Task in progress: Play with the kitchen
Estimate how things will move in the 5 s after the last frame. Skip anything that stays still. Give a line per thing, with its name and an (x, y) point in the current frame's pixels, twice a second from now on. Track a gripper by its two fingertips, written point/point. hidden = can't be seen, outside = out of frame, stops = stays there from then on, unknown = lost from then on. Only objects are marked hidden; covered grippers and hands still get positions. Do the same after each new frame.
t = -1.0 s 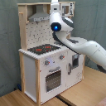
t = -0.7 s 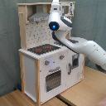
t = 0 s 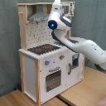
white toy microwave door: (67, 10) (67, 10) (67, 10) (68, 10) (69, 10) (71, 10) (73, 10) (74, 10) (76, 11) (77, 11) (78, 11)
gripper: (57, 7)/(57, 7) (57, 10)/(57, 10) (56, 8)/(56, 8) (60, 10)/(60, 10) (66, 8)/(66, 8) (70, 9)/(70, 9) (72, 10)/(72, 10) (74, 11)/(74, 11) (76, 12)/(76, 12) (77, 12)/(77, 12) (78, 12)/(78, 12)

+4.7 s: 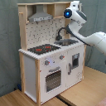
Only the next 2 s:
white toy microwave door: (77, 11) (79, 10) (80, 10) (80, 10) (80, 10)
gripper: (77, 12)/(77, 12) (79, 12)/(79, 12) (80, 12)/(80, 12) (80, 11)/(80, 11) (79, 10)/(79, 11)

